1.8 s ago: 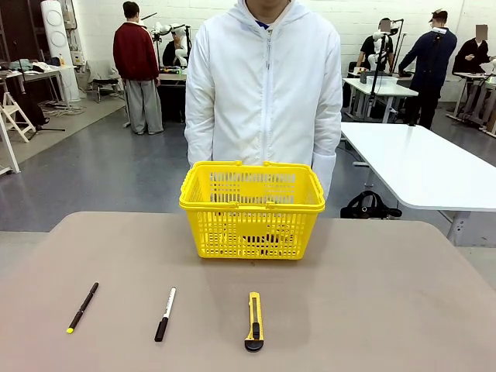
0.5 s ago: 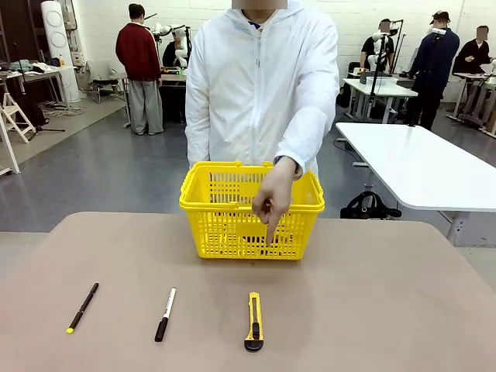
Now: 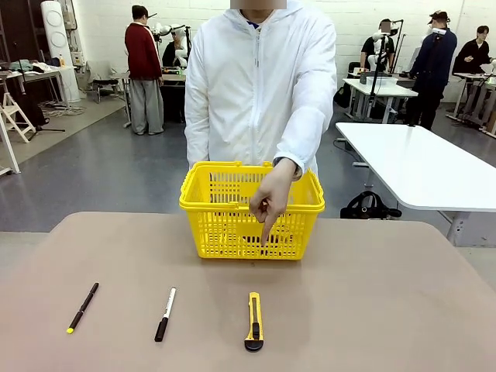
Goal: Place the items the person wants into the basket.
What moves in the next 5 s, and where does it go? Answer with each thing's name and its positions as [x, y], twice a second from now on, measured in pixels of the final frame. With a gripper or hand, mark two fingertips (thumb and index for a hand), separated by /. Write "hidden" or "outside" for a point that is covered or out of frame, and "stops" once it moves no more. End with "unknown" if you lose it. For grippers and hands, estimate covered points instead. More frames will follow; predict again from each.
person's hand: [252, 212]/[262, 246] [251, 211]/[258, 243] [252, 211]/[257, 243] [253, 211]/[258, 242] [253, 210]/[257, 241] [252, 210]/[257, 241] [252, 210]/[257, 241] [252, 210]/[257, 241] [252, 210]/[256, 241] [251, 209]/[256, 239] [254, 196]/[255, 223]
robot's left gripper: outside outside [135, 185]/[111, 178] [212, 232]/[174, 220] [227, 252]/[188, 240] [226, 251]/[187, 240] [246, 276]/[205, 266] [265, 309]/[222, 302] [273, 311]/[232, 309] [276, 316]/[236, 315] [264, 322]/[253, 322]

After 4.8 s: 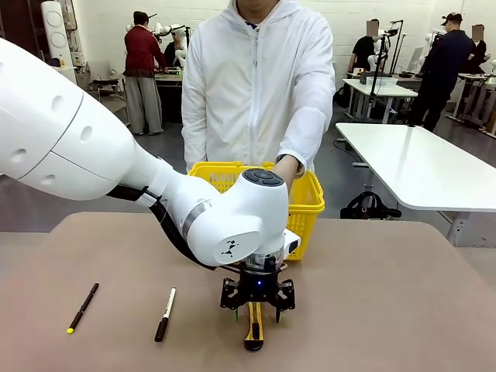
yellow utility knife: [254, 322] [256, 322] [257, 322] [256, 309] [248, 250] [249, 220] [244, 214] [234, 195] [231, 182] stops
person's hand: [251, 208]/[256, 239] [258, 178]/[255, 199] [266, 148]/[254, 160] [270, 149]/[269, 158] outside outside outside outside outside outside outside
robot's left gripper: [274, 321]/[241, 319] [272, 320]/[247, 319] [265, 319]/[254, 318] [266, 317]/[255, 316] [256, 239]/[243, 238] [259, 219]/[246, 217] [259, 219]/[246, 218] [238, 188]/[228, 185] stops

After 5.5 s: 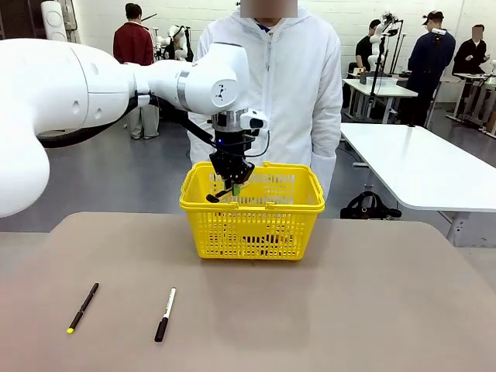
yellow utility knife: [227, 191] [228, 220] [225, 244] stops
robot's left gripper: [237, 194]/[230, 191] [245, 207]/[224, 198] [243, 207]/[225, 199] [244, 204]/[221, 194] [242, 154]/[211, 147] [209, 173]/[176, 162] [197, 182]/[163, 170] [198, 182]/[164, 170] [132, 123]/[112, 122] outside/[2, 114] outside

